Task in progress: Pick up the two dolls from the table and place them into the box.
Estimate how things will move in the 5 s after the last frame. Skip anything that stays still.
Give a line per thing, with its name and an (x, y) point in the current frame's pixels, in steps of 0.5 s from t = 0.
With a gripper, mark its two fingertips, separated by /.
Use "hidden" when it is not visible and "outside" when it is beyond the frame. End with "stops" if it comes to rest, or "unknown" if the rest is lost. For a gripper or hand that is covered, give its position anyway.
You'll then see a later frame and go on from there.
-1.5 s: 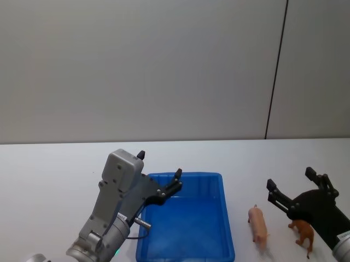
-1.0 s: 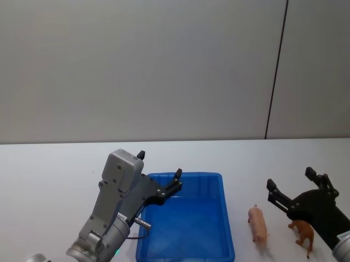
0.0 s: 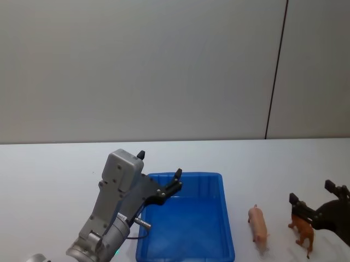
brown toy lion: (301, 224) (301, 224) (301, 224) (300, 222) (287, 216) (258, 207) (228, 198) (204, 197) (187, 208) (171, 218) (171, 218)
right gripper: (292, 195)/(328, 182) (293, 209)/(323, 197) (294, 222)/(318, 213) (296, 230)/(314, 222) (288, 224)/(299, 218) (259, 211)/(270, 204) (230, 199)/(241, 190) (215, 194)/(228, 182) (222, 199)/(242, 184) (230, 205)/(255, 187) (242, 222)/(268, 204)

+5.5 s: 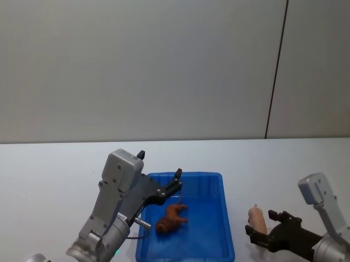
pink toy pig: (258, 227) (257, 223) (242, 211) (227, 199) (213, 187) (197, 216) (191, 228) stops
left gripper: (143, 152)/(180, 170) (143, 152)/(180, 170) (143, 152)/(180, 170) (143, 152)/(180, 170) (143, 152)/(180, 170) (143, 152)/(180, 170) (143, 152)/(180, 170) (135, 157)/(172, 174) (104, 182)/(143, 195) (83, 212)/(123, 221) (79, 231)/(115, 238)
right gripper: (247, 228)/(270, 213) (255, 227)/(267, 218) (241, 215)/(252, 206) (227, 203)/(238, 194) (213, 191)/(224, 182) (208, 196)/(228, 179) (226, 200)/(249, 179) (248, 204)/(270, 181) (254, 207)/(276, 182) stops

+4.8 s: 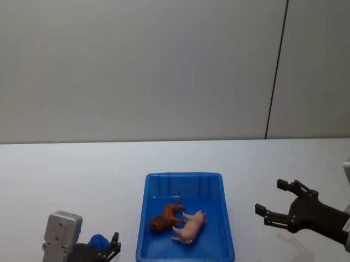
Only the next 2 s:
round blue toy: (98, 247) (98, 247) (100, 234) (122, 226) (158, 222)
left gripper: (77, 227)/(116, 234) (83, 237)/(114, 245) (90, 225)/(113, 232) (113, 203)/(136, 213) (147, 175)/(173, 190)

